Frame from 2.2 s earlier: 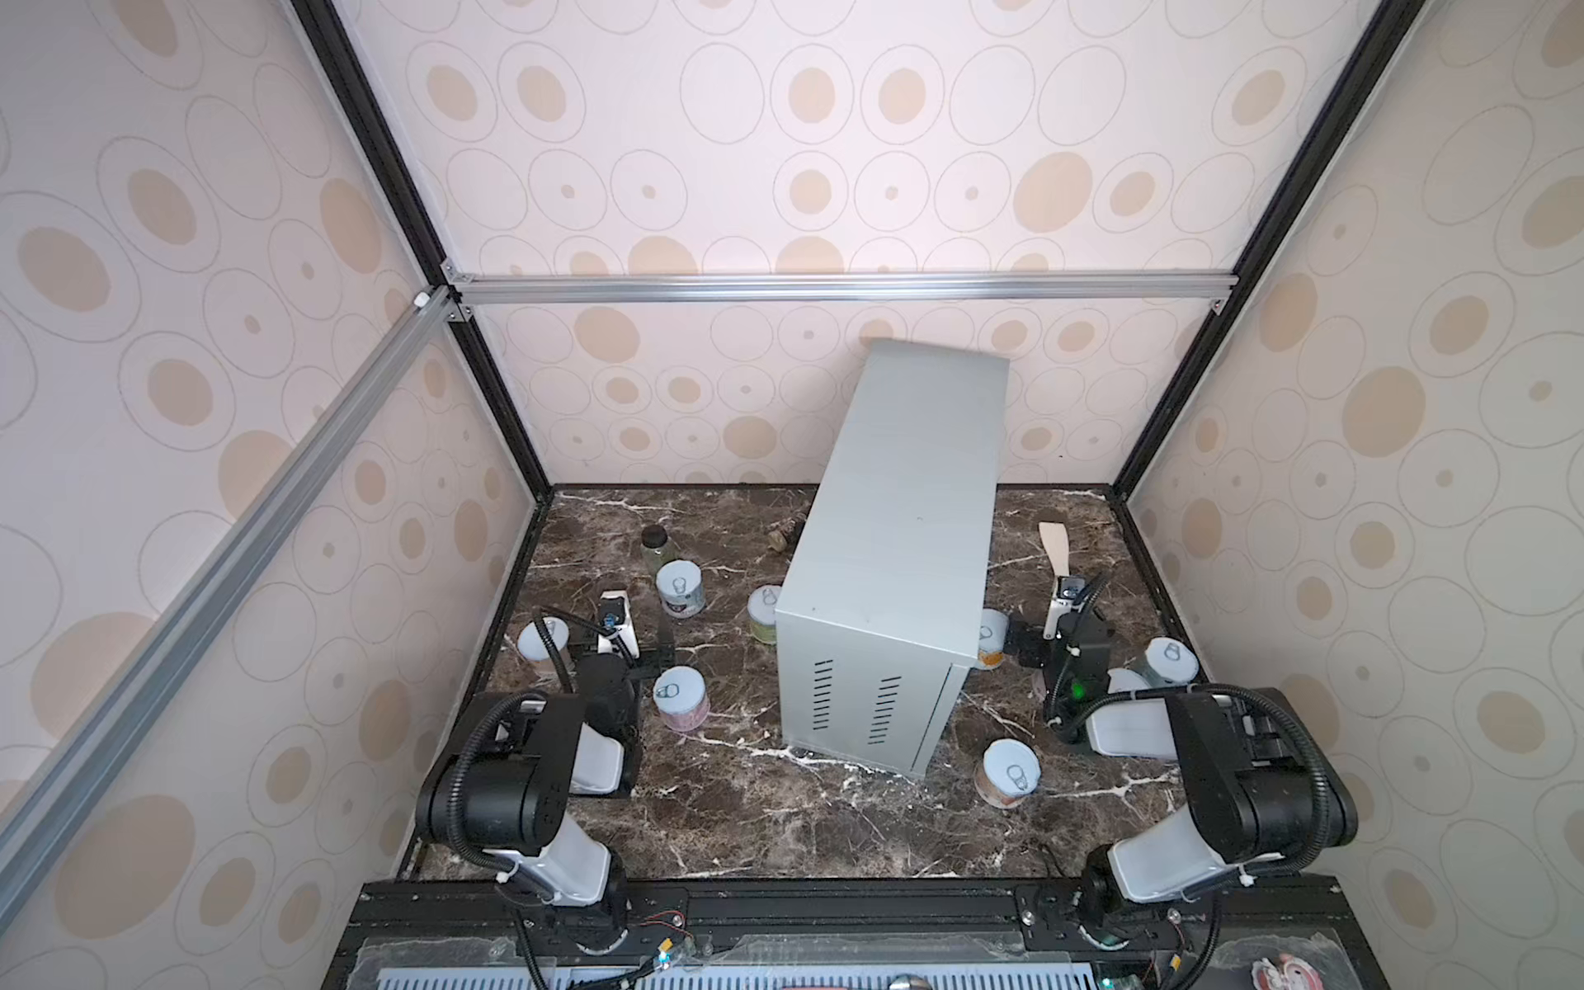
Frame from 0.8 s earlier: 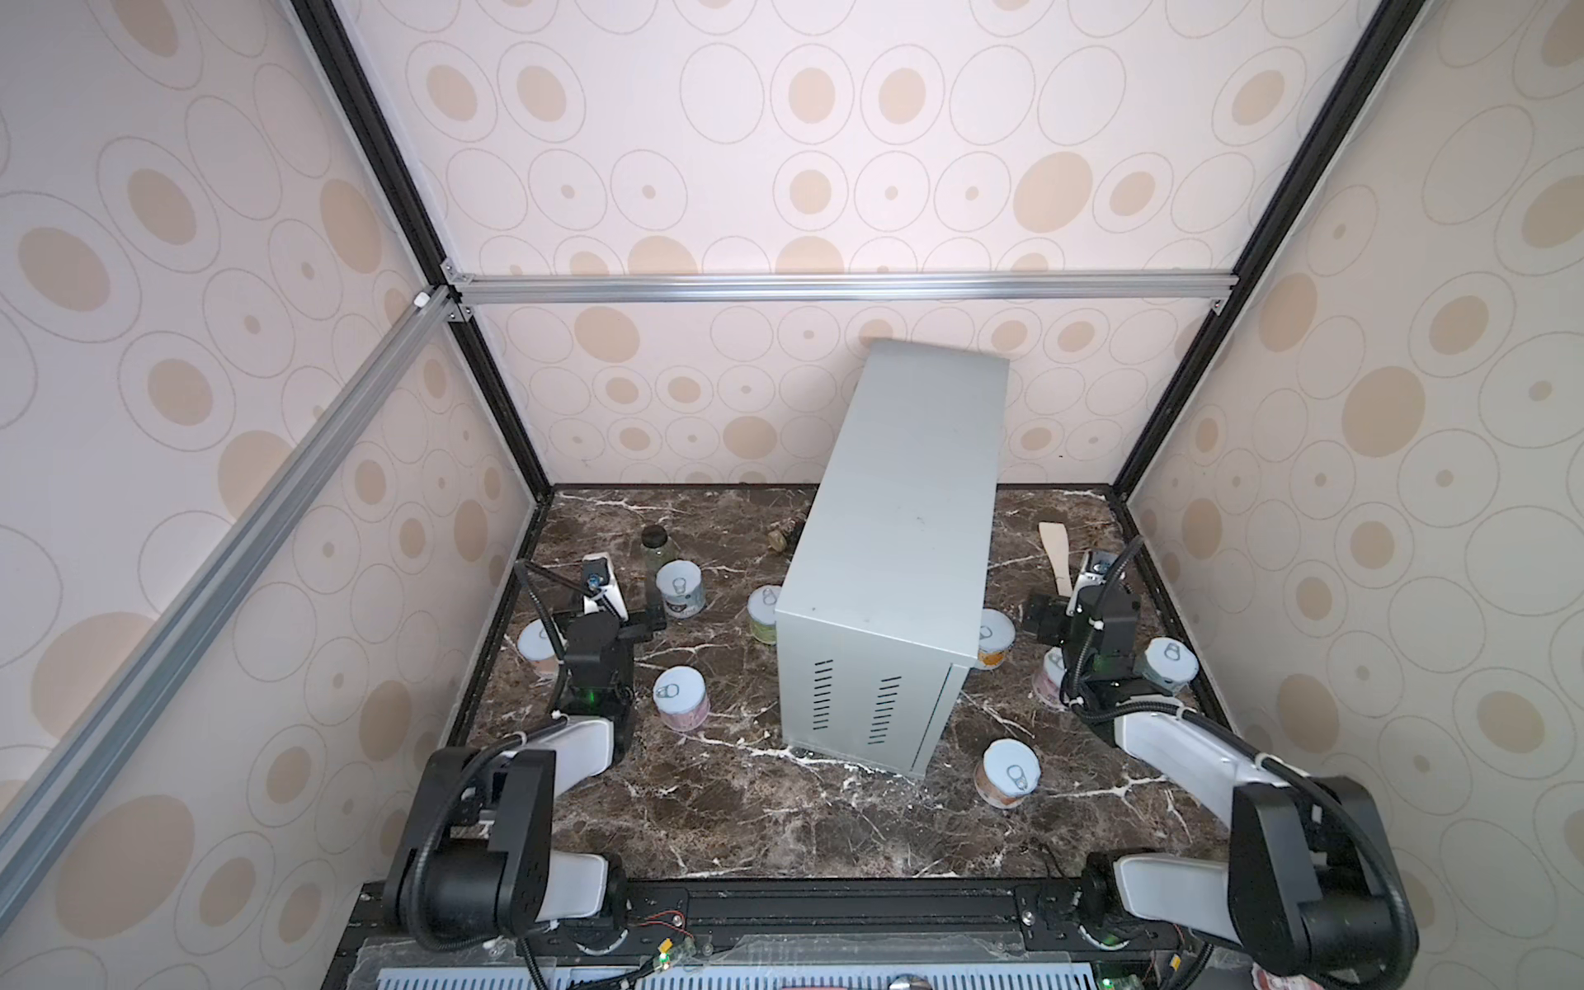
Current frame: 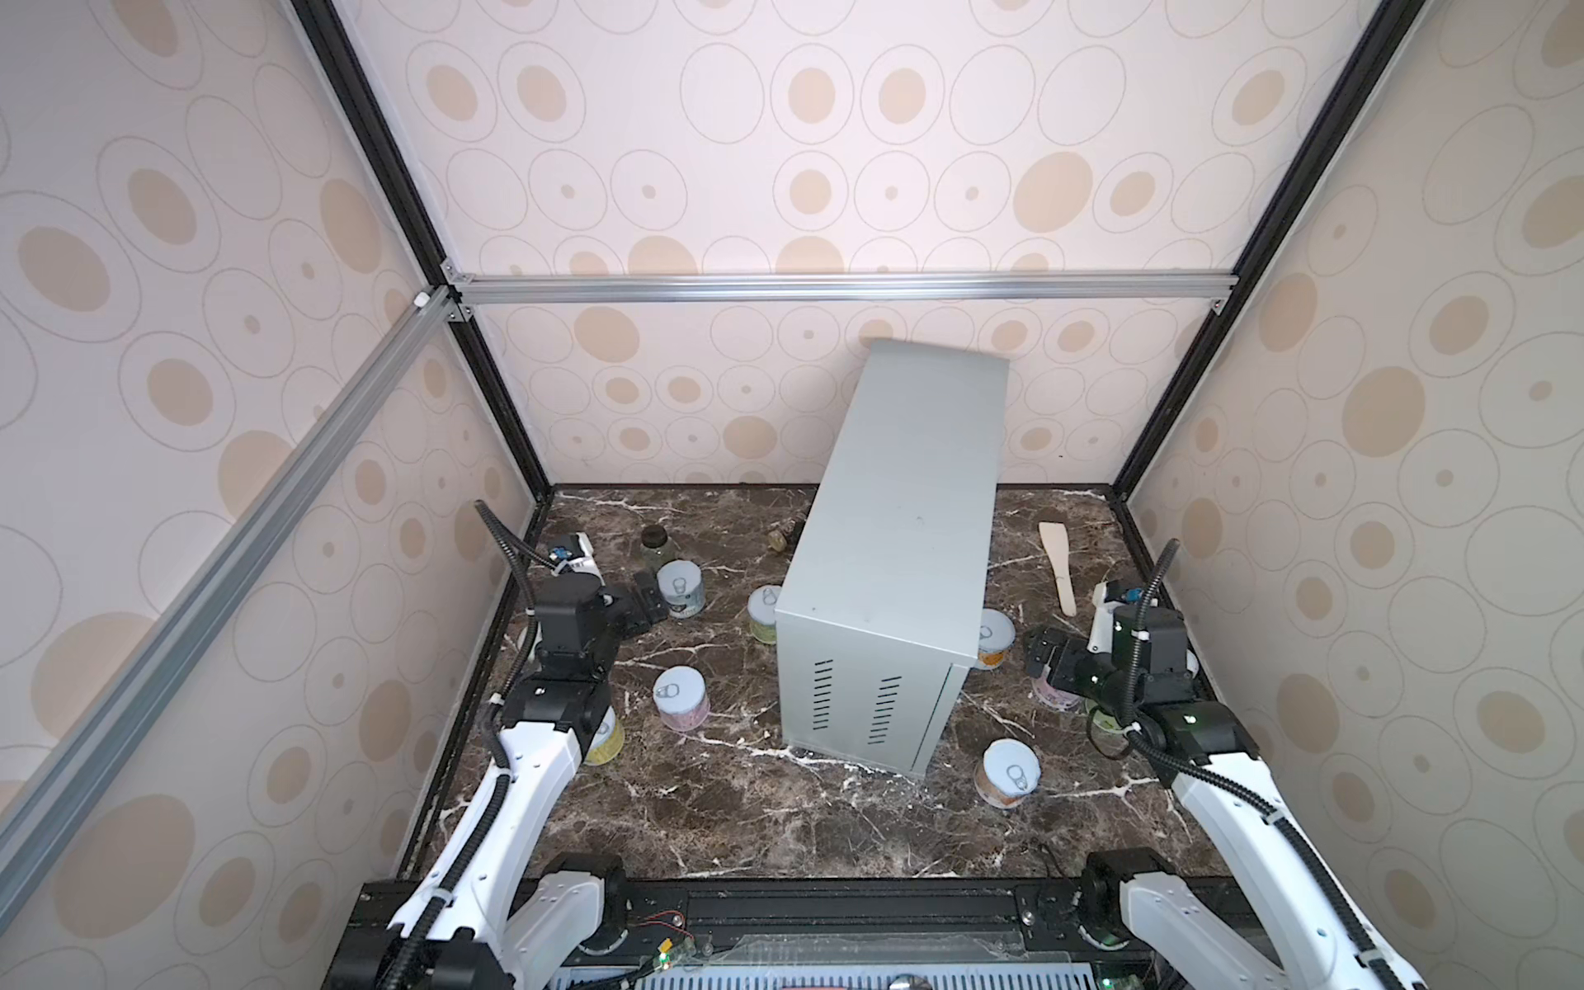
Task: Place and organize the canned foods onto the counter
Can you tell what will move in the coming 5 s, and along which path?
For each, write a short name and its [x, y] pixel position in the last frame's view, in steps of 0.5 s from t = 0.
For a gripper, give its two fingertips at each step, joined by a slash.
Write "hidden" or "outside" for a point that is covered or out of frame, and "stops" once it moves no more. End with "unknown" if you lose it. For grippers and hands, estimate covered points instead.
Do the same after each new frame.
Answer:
orange-labelled can: [987, 639] [987, 639] [987, 639] [987, 640] [987, 642] [985, 643] [988, 646] [995, 653] [1017, 643] [1050, 624] [1071, 616]
robot's left gripper: [590, 591]/[654, 570] [652, 619]/[715, 603] [667, 612]/[728, 597] [666, 614]/[727, 599] [666, 616]/[726, 601] [665, 618]/[726, 604] [668, 617]/[728, 603] [667, 610]/[728, 595] [666, 609]/[728, 596] [653, 591]/[721, 581] [644, 573]/[717, 572]
robot's right gripper: [1031, 633]/[1093, 653] [993, 642]/[1050, 661] [976, 615]/[1031, 630] [989, 610]/[1037, 623] [962, 611]/[1016, 623] [961, 614]/[1013, 622] [967, 619]/[1011, 625] [974, 627]/[1018, 633] [997, 616]/[1045, 624] [1038, 592]/[1094, 600] [1062, 590]/[1121, 594]

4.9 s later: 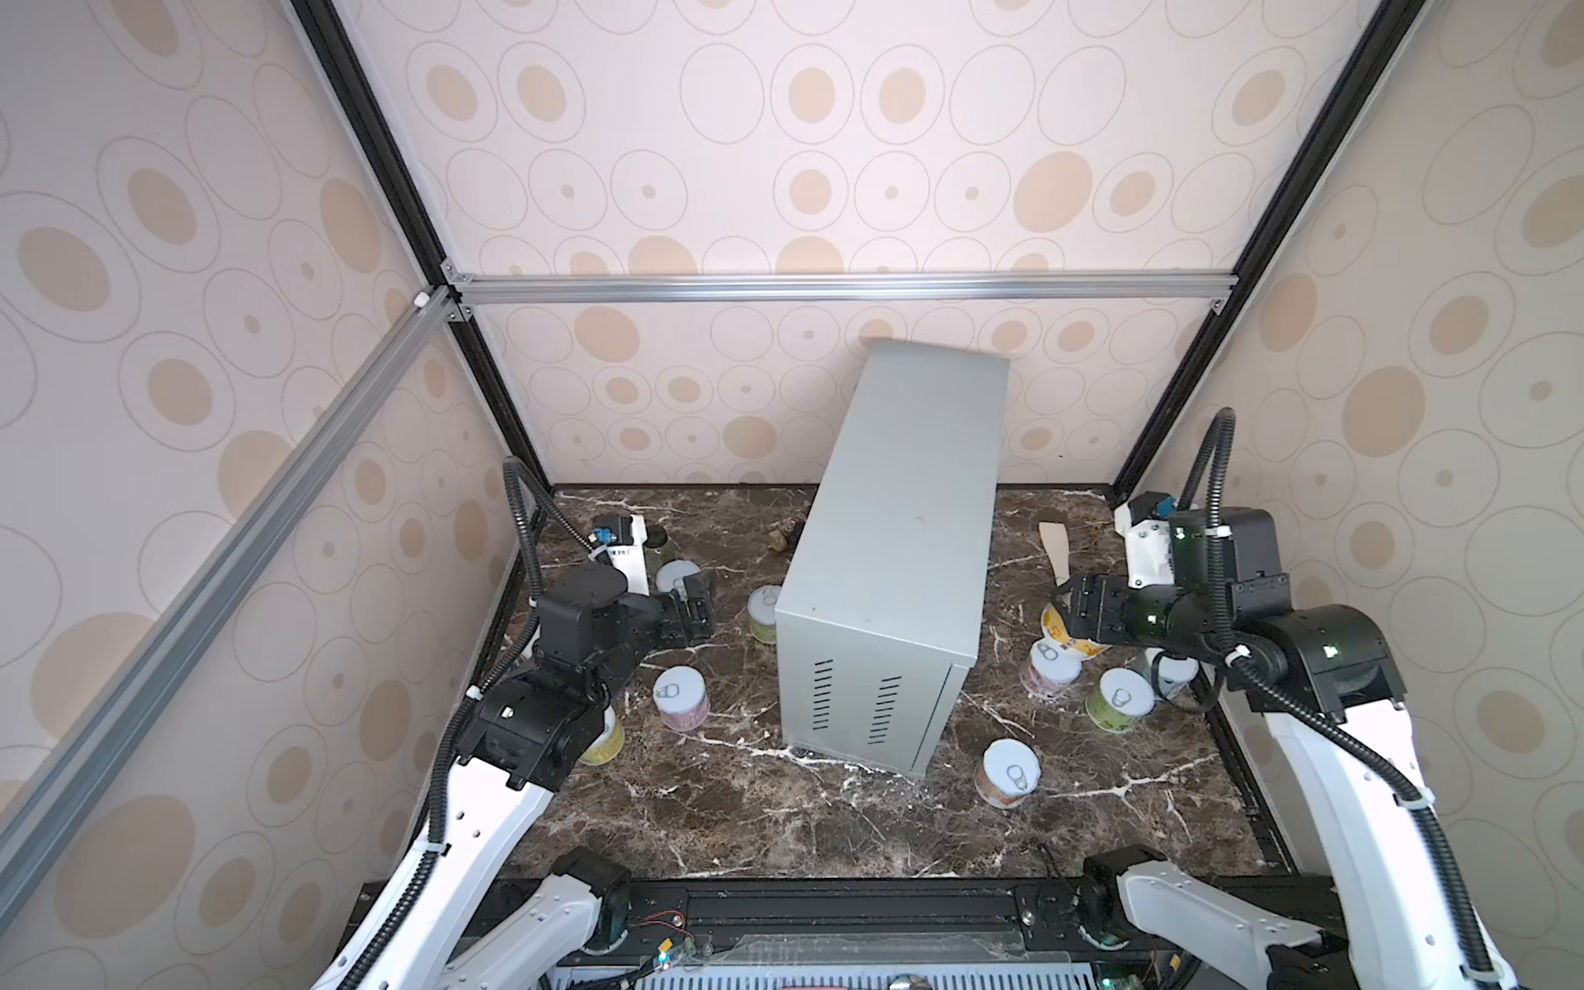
orange-labelled can: [1072, 626] [1066, 573] [1016, 526] [971, 497] [961, 491] [962, 491] [965, 483] [969, 444] [977, 395] [982, 378] [980, 377]
robot's left gripper: [642, 577]/[715, 575] [654, 557]/[727, 558] [653, 540]/[727, 539] [660, 533]/[733, 533] [663, 541]/[735, 541] [654, 537]/[728, 537] [656, 544]/[729, 545] [664, 552]/[735, 553] [667, 559]/[736, 560] [657, 570]/[728, 570] [652, 580]/[722, 580]
robot's right gripper: [1057, 592]/[1115, 597] [1064, 534]/[1124, 534] [986, 493]/[1041, 483] [939, 473]/[992, 460] [914, 457]/[981, 441] [943, 475]/[1012, 455] [937, 480]/[992, 469] [949, 441]/[997, 436] [959, 383]/[1005, 380] [960, 365]/[1005, 362] [944, 381]/[1002, 376]

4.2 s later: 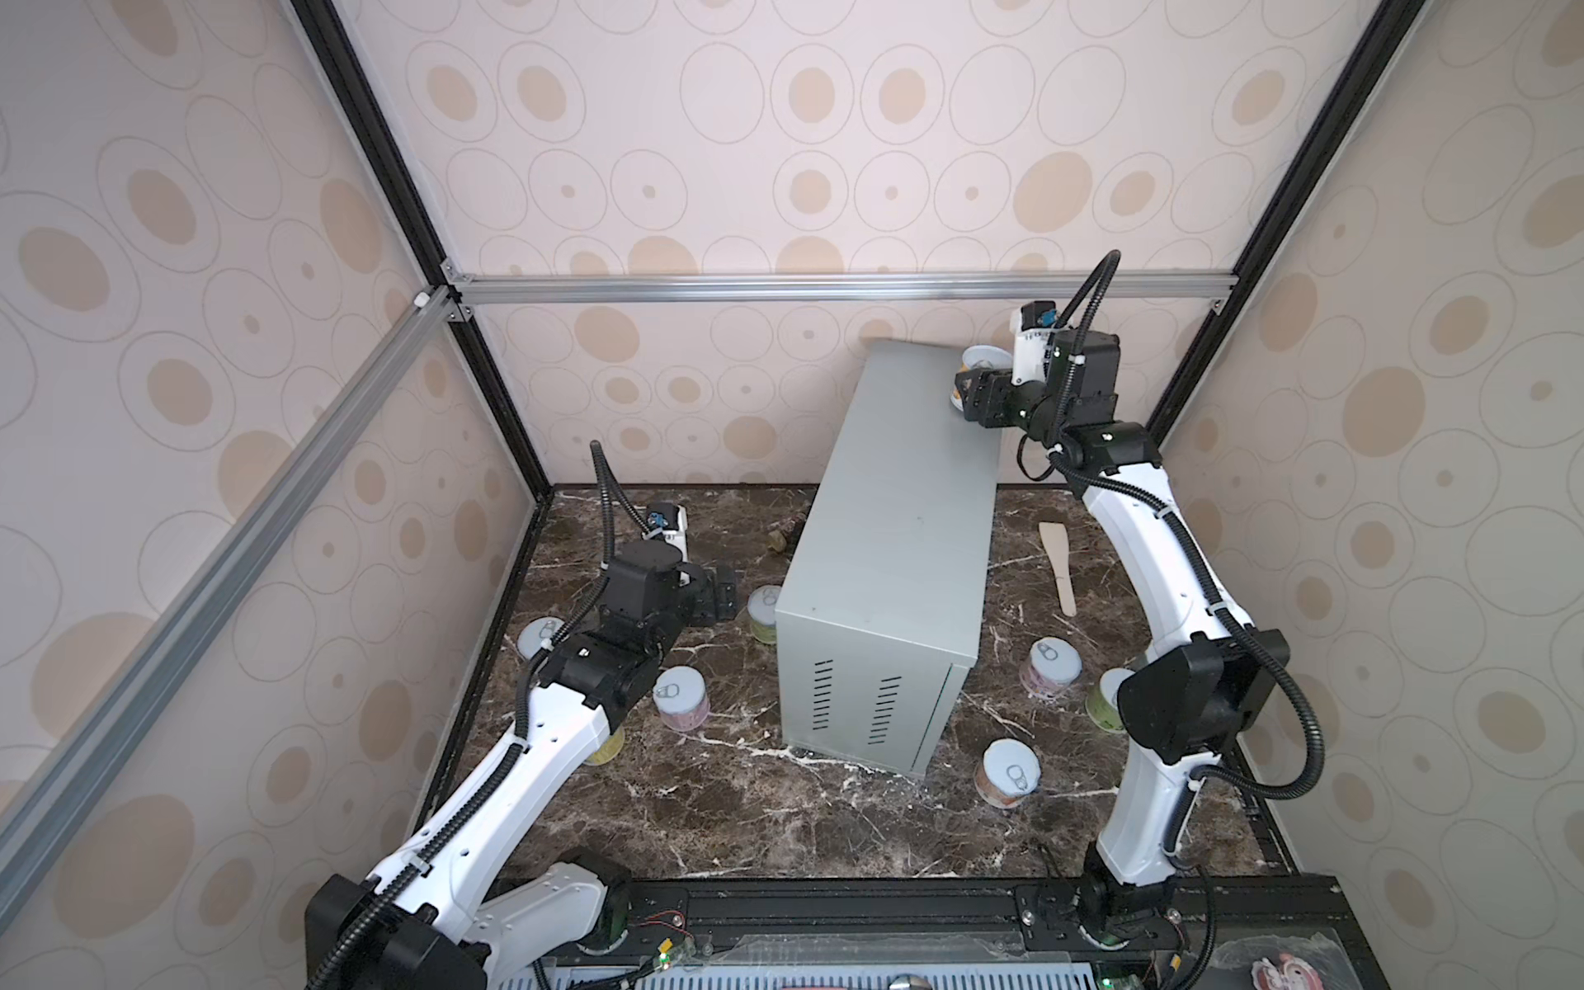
robot's left gripper: [663, 566]/[733, 567] [659, 576]/[729, 577] [630, 582]/[702, 578] [587, 601]/[664, 591] [569, 646]/[645, 625] [545, 681]/[615, 646] [514, 720]/[578, 672] [524, 753]/[579, 700] [536, 742]/[589, 689] [555, 746]/[606, 695] [572, 757]/[621, 707]
robot's right gripper: [964, 372]/[1010, 370] [954, 366]/[1003, 362] [945, 383]/[1002, 378] [973, 376]/[1036, 371] [1015, 426]/[1084, 429] [1082, 561]/[1144, 591] [1050, 619]/[1096, 656] [1041, 610]/[1083, 644] stops

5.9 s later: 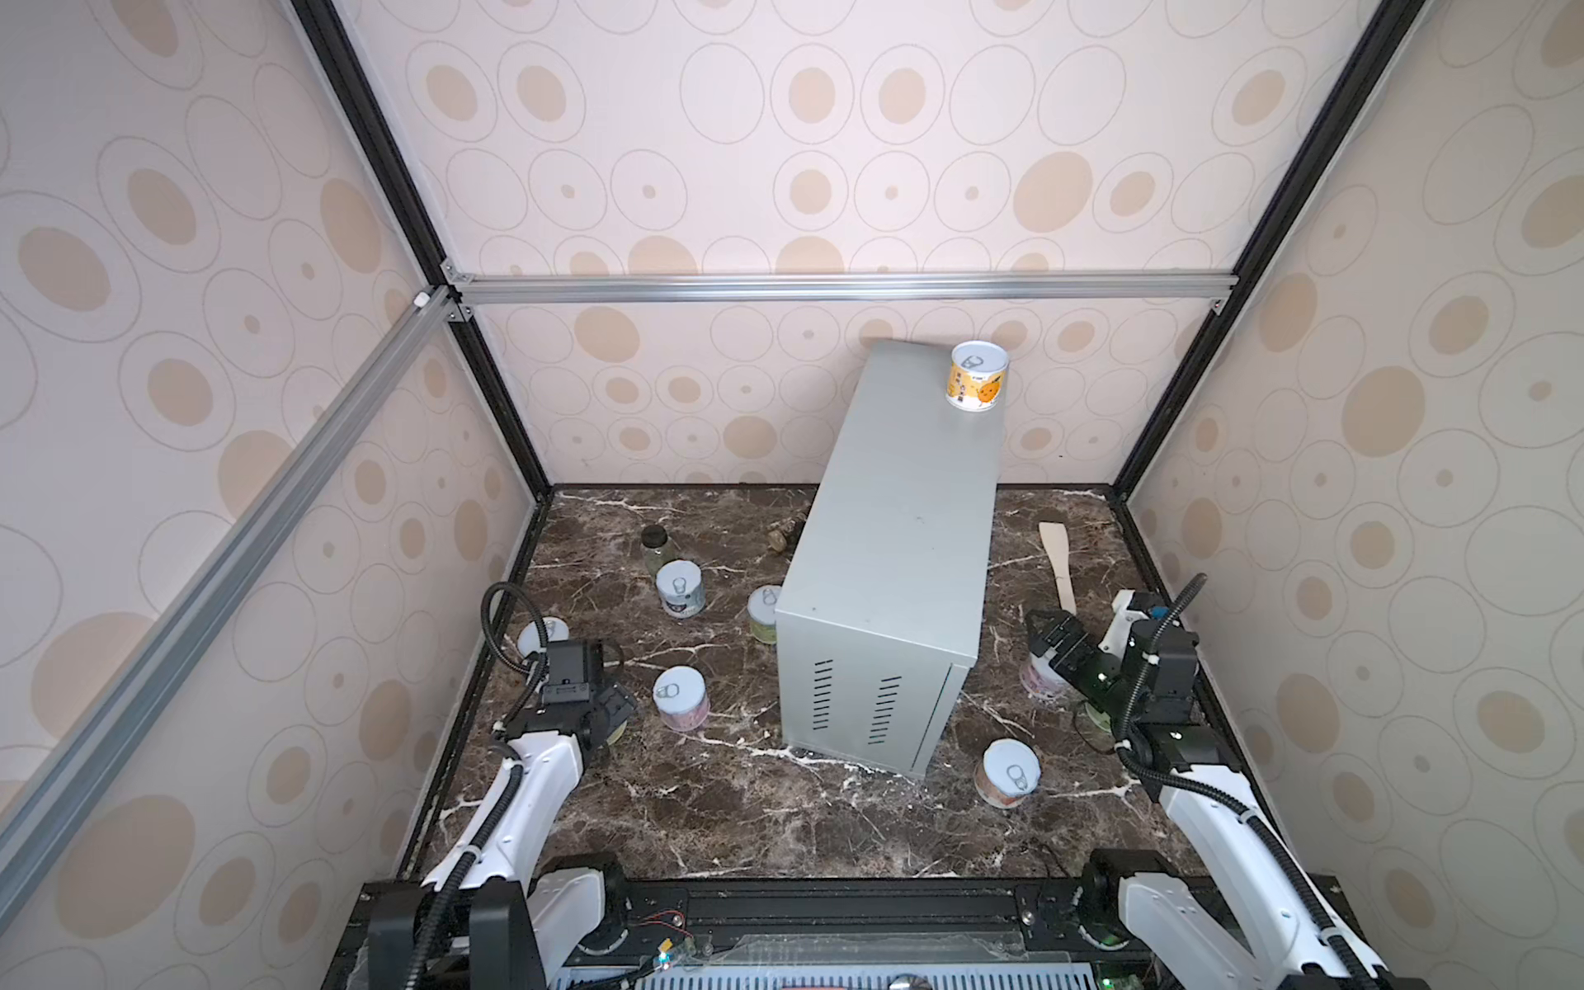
yellow-labelled can: [599, 720] hidden hidden hidden hidden hidden [866, 495] [865, 494] [864, 491] [867, 478] [872, 457]
robot's left gripper: [578, 736]/[616, 698] [563, 646]/[611, 618] [621, 540]/[673, 527] [695, 463]/[751, 464] [765, 449]/[823, 462] [827, 477]/[883, 498] [833, 476]/[897, 504] [839, 473]/[909, 507] [821, 493]/[888, 531] [829, 496]/[885, 525] [843, 476]/[890, 497]

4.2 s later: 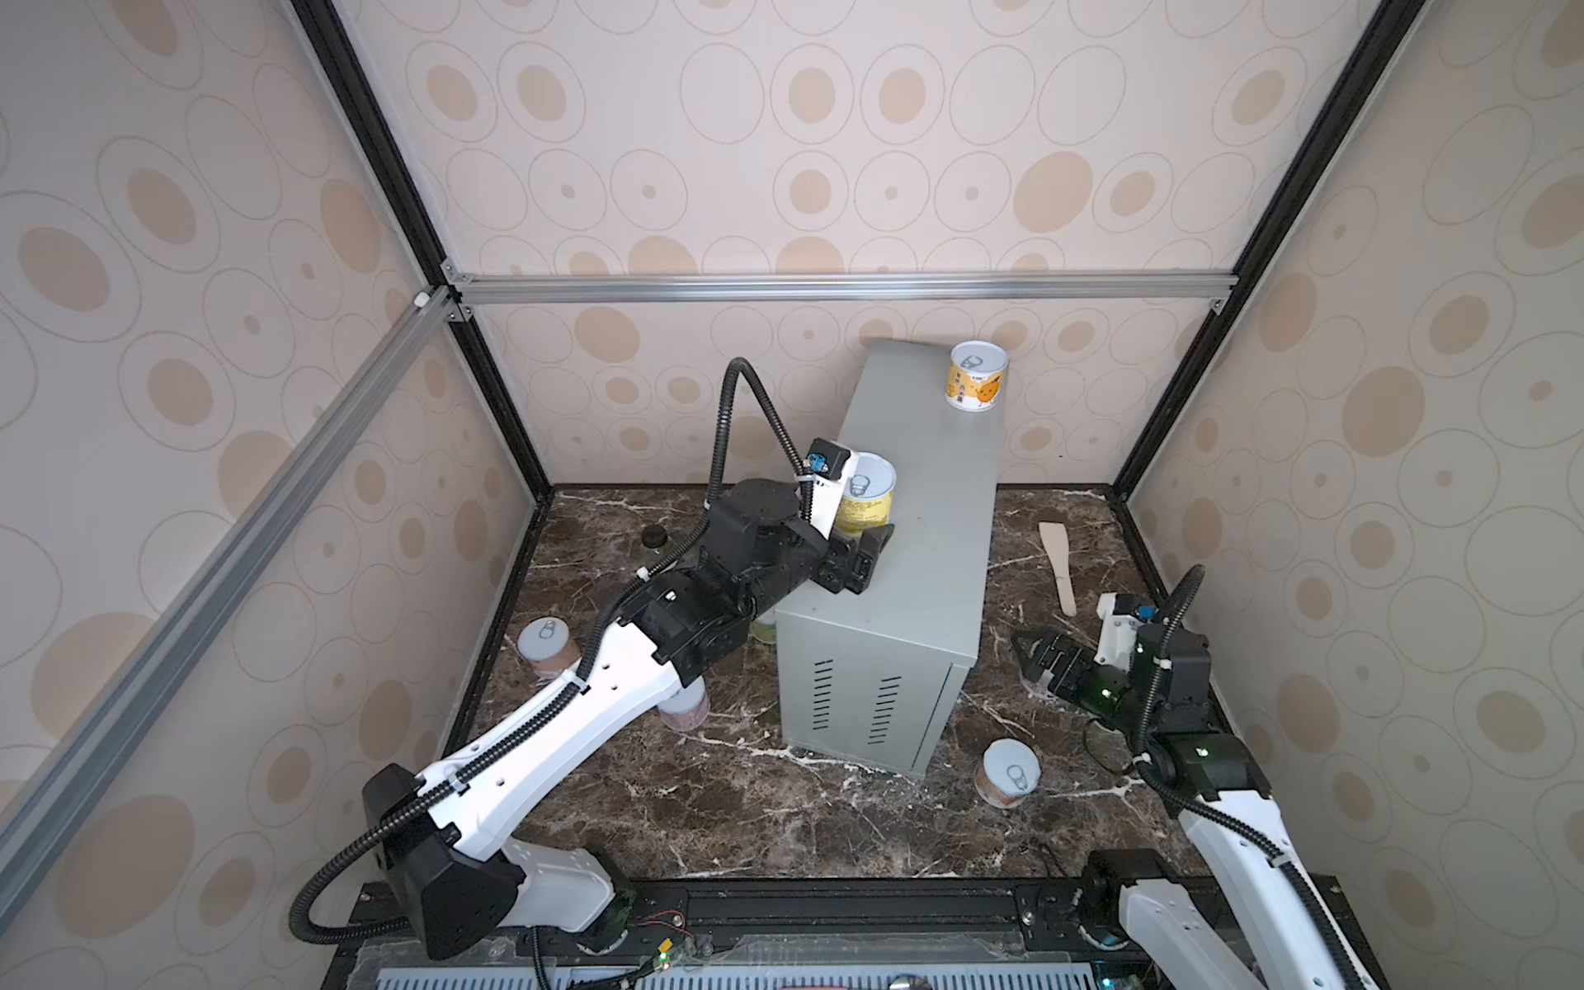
yellow-labelled can: [864, 490] [869, 469] [874, 449] [887, 411] [905, 377] [916, 371] stops
robot's left gripper: [827, 494]/[891, 530] [829, 490]/[880, 514] [843, 465]/[889, 484] [854, 420]/[894, 434] [879, 378]/[916, 391] [894, 380]/[929, 397] [878, 376]/[932, 400] [831, 366]/[899, 388] [719, 491]/[793, 499] [686, 622]/[753, 623] [697, 656]/[760, 658]
robot's right gripper: [1019, 634]/[1066, 657] [1020, 637]/[1068, 659] [1021, 639]/[1071, 660] [1020, 637]/[1070, 657] [1018, 632]/[1068, 651] [1017, 630]/[1067, 649] [1019, 633]/[1071, 653] [1019, 650]/[1078, 671] [1027, 666]/[1088, 688] [1020, 673]/[1081, 699] [1021, 673]/[1083, 702]

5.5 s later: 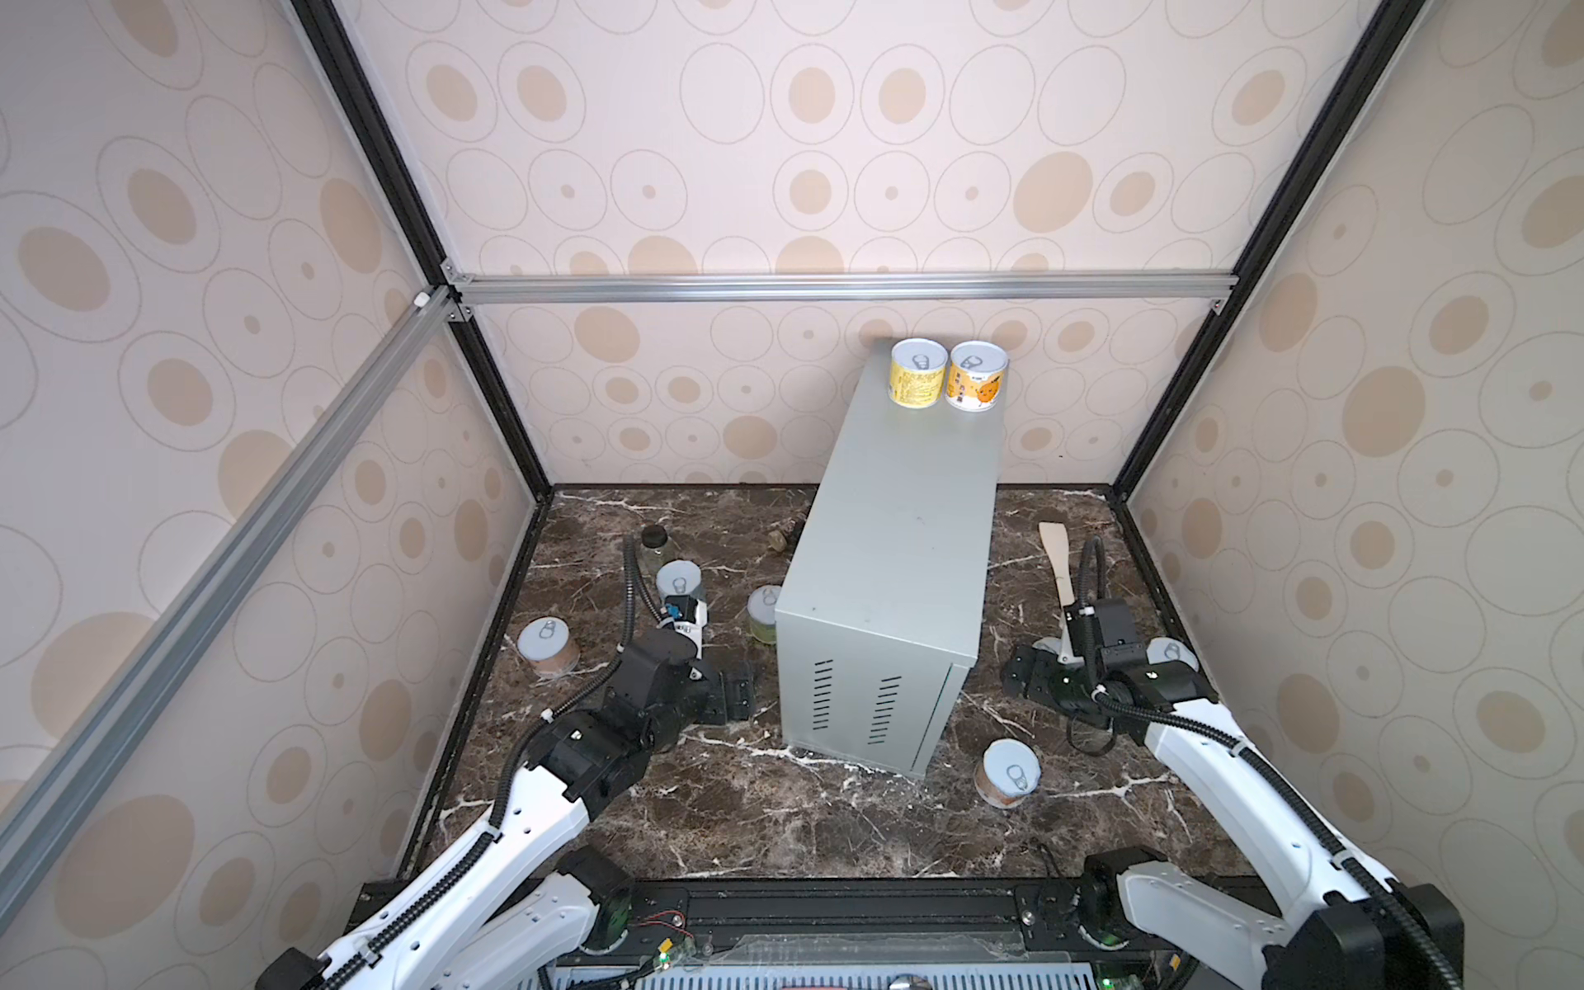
pink-labelled can: [1052, 668] [1052, 668] [1052, 668] [1052, 668] [1042, 666] [1045, 666] [1051, 658] [1062, 632] [1077, 594] [1063, 554] [1010, 530]
robot's left gripper: [694, 668]/[759, 670] [675, 673]/[741, 667] [669, 685]/[735, 677] [669, 684]/[735, 675] [665, 682]/[731, 672] [665, 682]/[731, 672] [665, 681]/[730, 672] [669, 681]/[733, 672] [676, 682]/[740, 675] stops
robot's right gripper: [1005, 670]/[1066, 693] [1009, 673]/[1070, 693] [1028, 679]/[1091, 705] [1026, 660]/[1087, 686] [1018, 647]/[1074, 670] [1023, 652]/[1067, 670] [1033, 649]/[1081, 667] [1045, 608]/[1096, 624] [1057, 581]/[1113, 594] [1054, 531]/[1111, 537] [980, 517]/[1035, 510]

